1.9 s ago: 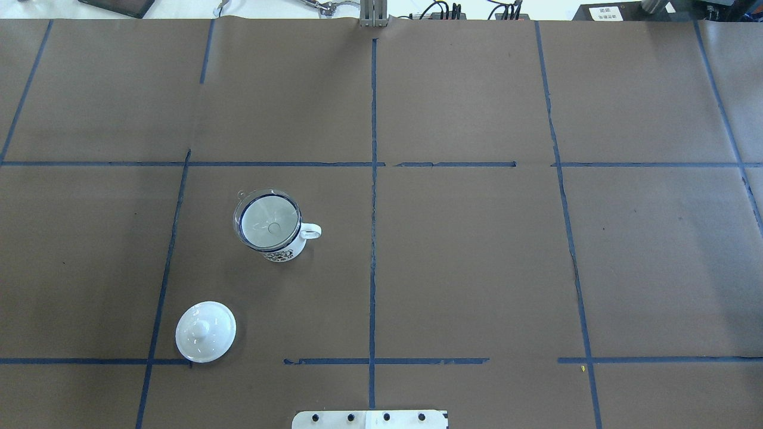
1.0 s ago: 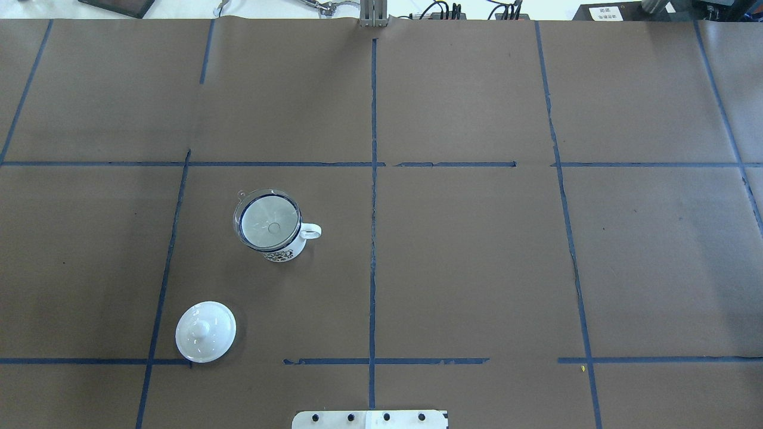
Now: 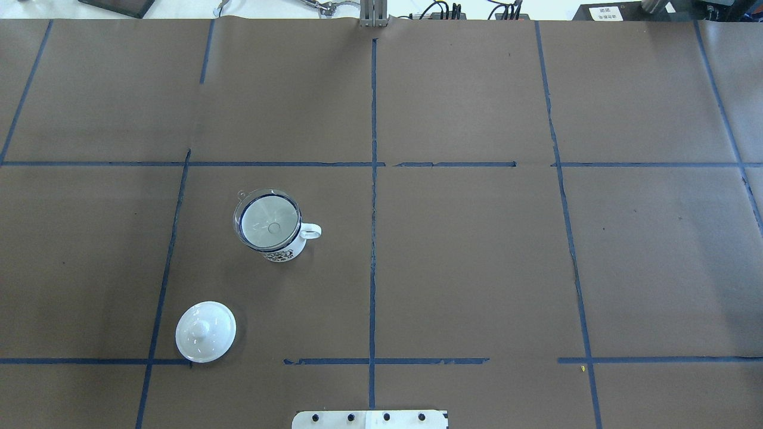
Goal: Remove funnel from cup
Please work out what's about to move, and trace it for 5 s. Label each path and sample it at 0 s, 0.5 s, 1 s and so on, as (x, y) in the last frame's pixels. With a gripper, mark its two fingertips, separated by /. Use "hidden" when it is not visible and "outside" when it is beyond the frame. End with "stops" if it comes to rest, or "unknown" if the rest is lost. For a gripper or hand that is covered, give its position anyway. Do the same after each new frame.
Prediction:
robot's left gripper: outside outside outside outside outside (74, 177)/(124, 175) (179, 219)/(230, 216) (212, 225)/(262, 222) (217, 225)/(263, 221) (230, 223)/(249, 222) (239, 215)/(241, 215)

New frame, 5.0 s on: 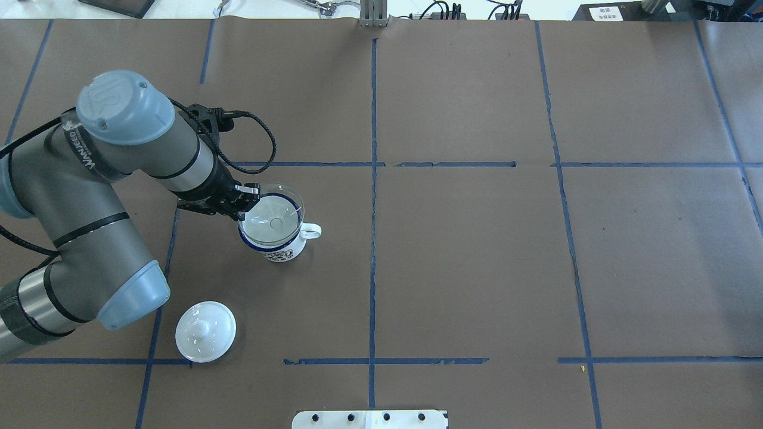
clear glass funnel: (271, 214) (254, 185) (257, 138) (262, 89) (271, 72) (274, 75) (275, 83) (276, 91) stops
robot's left gripper: (239, 216)/(241, 216) (223, 192)/(225, 192) (213, 158)/(215, 158) (231, 93)/(233, 92) (248, 84)/(249, 84) (244, 89)/(246, 89) (248, 83)/(250, 82) (240, 86)/(257, 81) (230, 92)/(264, 82) (209, 108)/(253, 96) (154, 157)/(205, 146)

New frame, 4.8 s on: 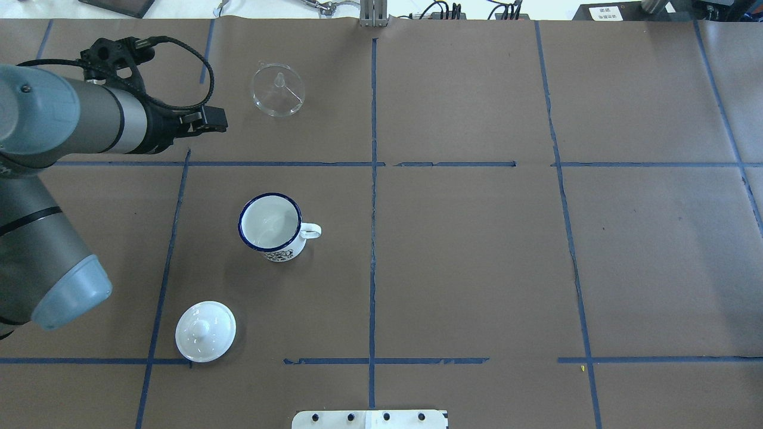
white lid with knob: (205, 331) (205, 331) (205, 331) (205, 331) (205, 331) (205, 331) (202, 334) (195, 339) (198, 326) (247, 247) (260, 218)
robot's left gripper: (170, 140)/(219, 129) (142, 208)/(196, 200) (156, 286)/(209, 283) (166, 311)/(218, 307) (175, 329)/(224, 324) (181, 332)/(218, 328) (191, 332)/(209, 330) (178, 339)/(199, 337) (174, 331)/(196, 328) (234, 244)/(255, 240) (246, 206)/(266, 203)

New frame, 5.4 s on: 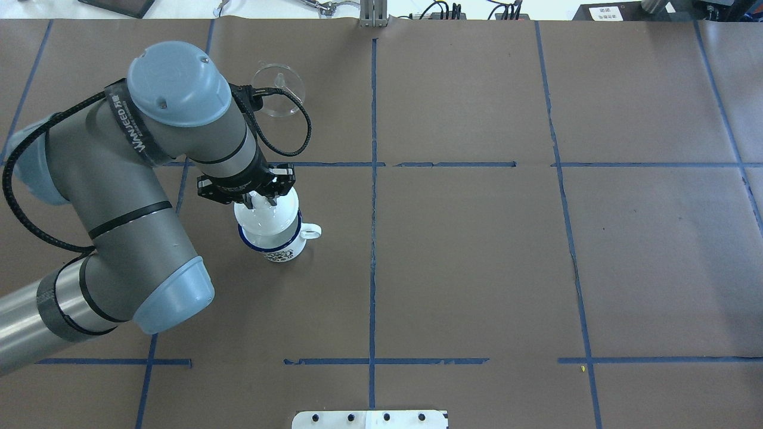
robot's left gripper: (252, 204)/(272, 201) (257, 215)/(277, 213) (256, 218)/(275, 215) (254, 219)/(274, 216) (255, 221)/(275, 218) (249, 221)/(280, 217) (237, 220)/(289, 213) (198, 188)/(252, 183) (53, 153)/(110, 159) outside outside

